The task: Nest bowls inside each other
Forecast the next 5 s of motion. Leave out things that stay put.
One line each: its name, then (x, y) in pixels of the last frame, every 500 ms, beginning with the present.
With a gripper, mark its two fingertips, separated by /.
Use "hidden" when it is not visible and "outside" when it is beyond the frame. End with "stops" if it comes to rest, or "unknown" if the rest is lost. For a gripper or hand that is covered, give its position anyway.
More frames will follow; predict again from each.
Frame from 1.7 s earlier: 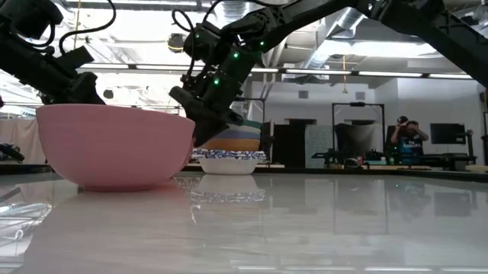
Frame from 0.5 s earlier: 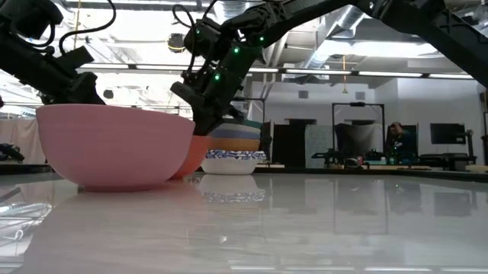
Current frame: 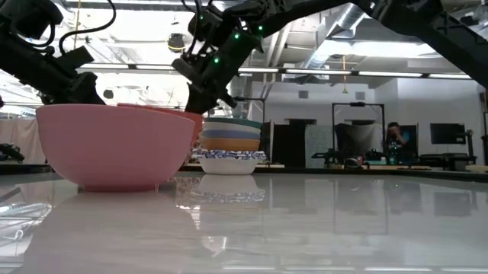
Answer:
red-orange bowl: (159, 131) (180, 110) (201, 88) (220, 99) (230, 106) (233, 112) (234, 115) (232, 119) stops
robot's right gripper: (184, 121)/(184, 121) (190, 100)/(190, 101) (212, 90)/(212, 90) (233, 98)/(233, 98) (244, 106)/(244, 106) (246, 113)/(246, 113) (246, 114)/(247, 115) (246, 120)/(247, 120) (242, 123)/(245, 124) (238, 114)/(244, 118) (219, 81)/(224, 87)

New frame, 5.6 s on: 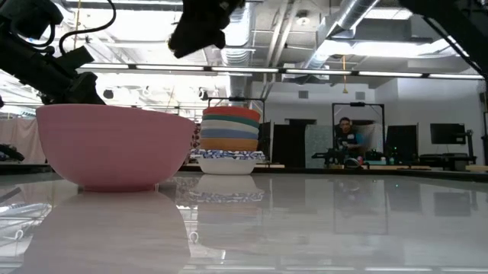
pink bowl: (115, 147) (115, 147) (115, 147) (115, 147) (110, 146) (105, 145) (105, 145) (108, 144) (126, 142) (146, 145) (155, 136)
robot's right gripper: (176, 47)/(180, 56) (161, 79)/(168, 86) (164, 120)/(173, 124) (167, 136)/(176, 139) (156, 126)/(166, 130) (151, 122)/(161, 126) (143, 116)/(154, 121) (155, 136)/(166, 140) (172, 148)/(175, 149) (177, 148)/(178, 148) (175, 133)/(175, 133)

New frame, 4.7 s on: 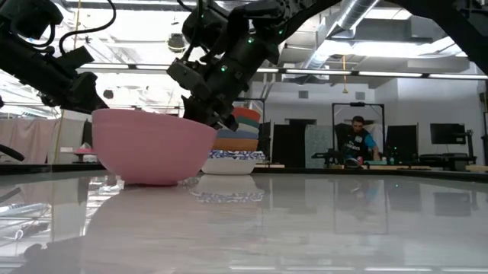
pink bowl: (153, 146) (160, 128) (179, 112) (199, 89) (220, 87) (234, 90) (236, 94) (235, 105) (233, 113) (232, 115) (230, 116)
robot's right gripper: (180, 148)/(181, 148) (178, 122)/(178, 122) (191, 107)/(191, 107) (206, 82)/(206, 82) (227, 83)/(227, 83) (244, 94)/(244, 94) (244, 98)/(244, 98) (245, 114)/(245, 114) (244, 118)/(244, 118) (243, 119)/(244, 119) (239, 116)/(241, 118)

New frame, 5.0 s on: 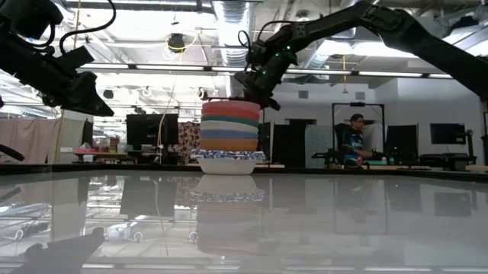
robot's right gripper: (239, 116)/(241, 118) (236, 115)/(240, 118) (236, 113)/(241, 117) (235, 102)/(239, 105) (239, 96)/(242, 100) (244, 75)/(243, 80) (262, 43)/(260, 51) outside/(275, 8) outside outside outside

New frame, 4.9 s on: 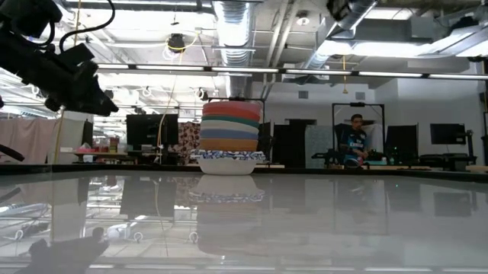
robot's left gripper: (109, 112)/(116, 110) (126, 92)/(127, 84) (125, 52)/(113, 37) (128, 65)/(117, 52) (131, 74)/(119, 62) (135, 90)/(129, 82) (135, 93)/(132, 84) (135, 97)/(132, 89) stops
robot's right gripper: outside (326, 40)/(323, 48) (360, 32)/(355, 39) (383, 58)/(378, 65) (383, 77)/(378, 81) (380, 87)/(376, 90) (380, 93)/(375, 96) stops

